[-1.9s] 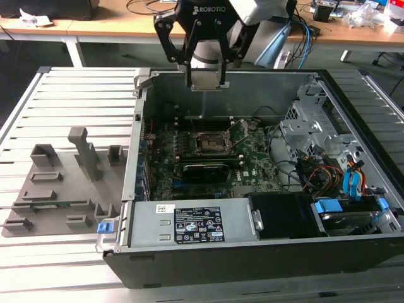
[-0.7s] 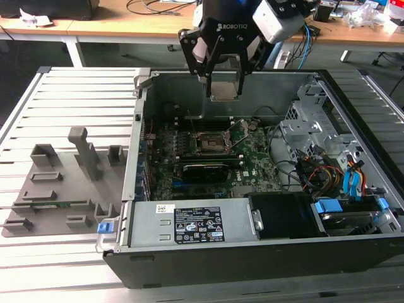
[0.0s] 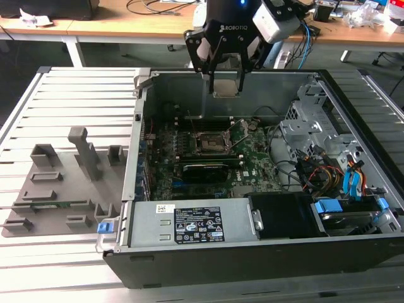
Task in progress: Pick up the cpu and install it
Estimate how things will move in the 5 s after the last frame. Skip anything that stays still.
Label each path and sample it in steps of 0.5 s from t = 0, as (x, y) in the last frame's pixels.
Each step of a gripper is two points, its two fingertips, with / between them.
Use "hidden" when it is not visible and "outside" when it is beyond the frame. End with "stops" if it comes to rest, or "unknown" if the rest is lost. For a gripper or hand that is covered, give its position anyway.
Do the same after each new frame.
silver square CPU: (226, 88) (228, 84) (233, 82) (241, 85) (246, 88) (251, 91) (256, 95) (245, 98) (234, 102) (227, 105) (224, 110)
gripper: (234, 98)/(211, 100) (235, 90)/(213, 92) (240, 90)/(218, 91) (247, 92)/(226, 93) (253, 95)/(233, 96) (258, 97)/(238, 99) (263, 102)/(243, 103) (251, 104)/(231, 106) (242, 107)/(222, 108) (234, 111)/(214, 113) (232, 117)/(211, 119)

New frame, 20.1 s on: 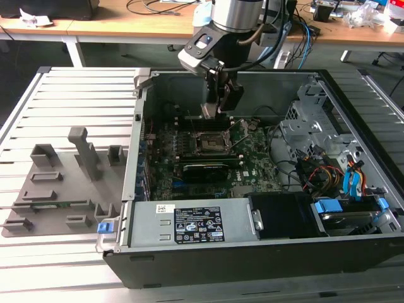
silver square CPU: (211, 110) (211, 110) (211, 109) (212, 110) (213, 111) (216, 111) (216, 117) (214, 124) (213, 127) (213, 130) (212, 134)
gripper: (217, 125)/(211, 110) (217, 124)/(212, 110) (216, 124)/(212, 109) (216, 125)/(212, 111) (218, 125)/(214, 111) (221, 125)/(217, 111) (221, 128)/(217, 114) (218, 136)/(215, 122) (217, 137)/(214, 124) (216, 141)/(213, 127) (216, 144)/(212, 131)

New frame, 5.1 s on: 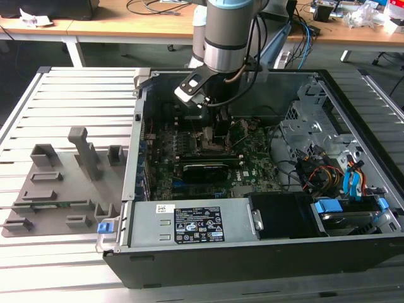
gripper: (215, 145)/(212, 132) (215, 148)/(212, 135) (214, 151)/(211, 138) (214, 151)/(211, 138) (214, 151)/(211, 138) (213, 152)/(211, 139) (213, 152)/(211, 139) (213, 152)/(211, 139) (213, 153)/(211, 138) (214, 144)/(211, 132) (214, 125)/(214, 124)

